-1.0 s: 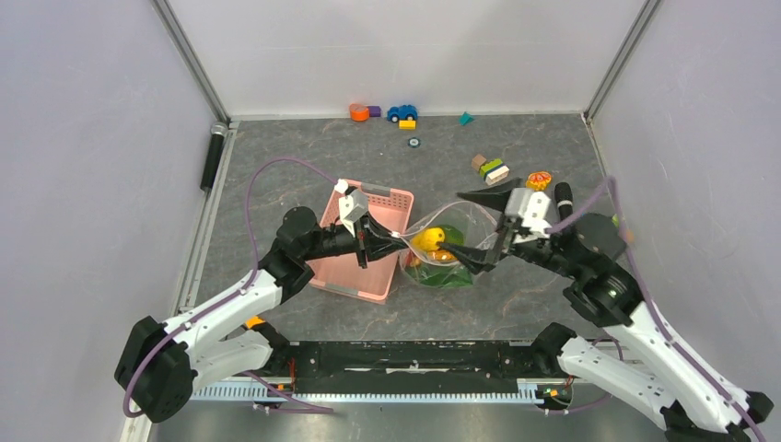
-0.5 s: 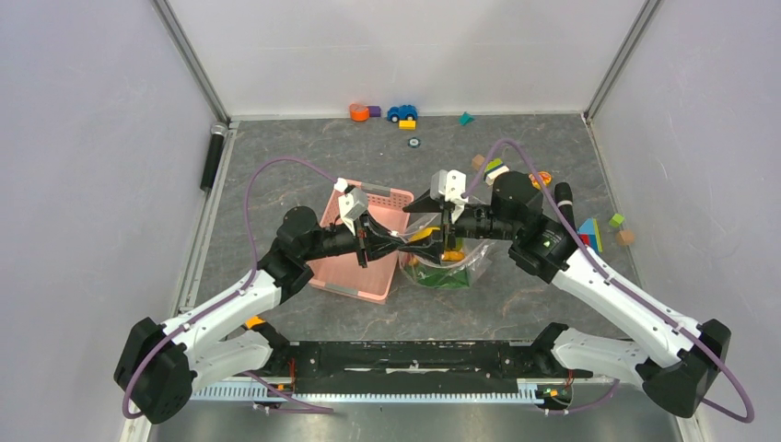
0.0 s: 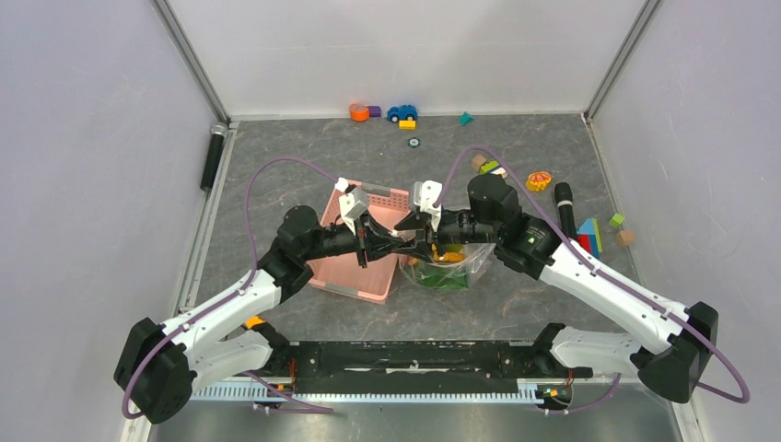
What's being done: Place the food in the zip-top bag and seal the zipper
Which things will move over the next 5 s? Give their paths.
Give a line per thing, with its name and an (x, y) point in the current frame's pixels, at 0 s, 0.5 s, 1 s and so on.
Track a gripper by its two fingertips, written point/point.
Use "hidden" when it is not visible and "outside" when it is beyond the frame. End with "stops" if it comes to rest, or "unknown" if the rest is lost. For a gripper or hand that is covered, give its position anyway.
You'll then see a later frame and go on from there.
clear zip-top bag of toy food: (444, 254) (444, 255) (444, 254) (442, 253) (439, 252) (435, 254) (433, 253) (432, 249) (431, 246) stops
robot's left gripper: (408, 242)/(408, 242) (408, 242)/(408, 242) (405, 240)/(405, 240) (402, 235)/(402, 235) (397, 235)/(397, 235) (390, 238)/(390, 238) (388, 234)/(388, 234) (386, 231)/(386, 231) (384, 227)/(384, 227) (381, 224)/(381, 224) (380, 220)/(380, 220)
robot's right gripper: (393, 248)/(395, 228) (392, 239)/(394, 231) (398, 228)/(398, 228) (410, 227)/(410, 227) (425, 228)/(425, 228) (433, 232)/(433, 232) (442, 230)/(442, 230) (449, 229)/(449, 229) (457, 224)/(457, 224) (474, 224)/(474, 224) (488, 222)/(488, 222)

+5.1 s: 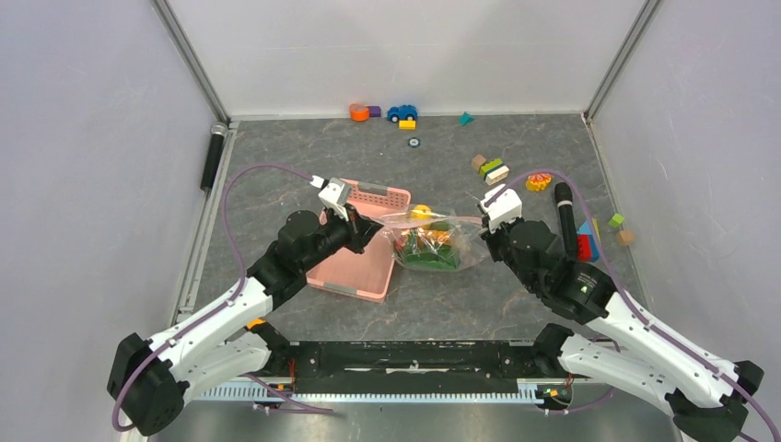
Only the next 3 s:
clear zip-top bag of toy food: (434, 241) (462, 219) (510, 197) (496, 254) (491, 254) stops
robot's left gripper: (381, 221)/(381, 221) (418, 191)/(418, 191) (458, 148)/(473, 162) (404, 183)/(428, 191) (333, 203)/(366, 199) (265, 230)/(298, 212) (265, 232)/(299, 215)
robot's right gripper: (488, 221)/(488, 221) (526, 198)/(526, 198) (580, 182)/(580, 182) (455, 267)/(457, 263) (463, 235)/(498, 217) (541, 225)/(580, 243) (550, 226)/(587, 248)

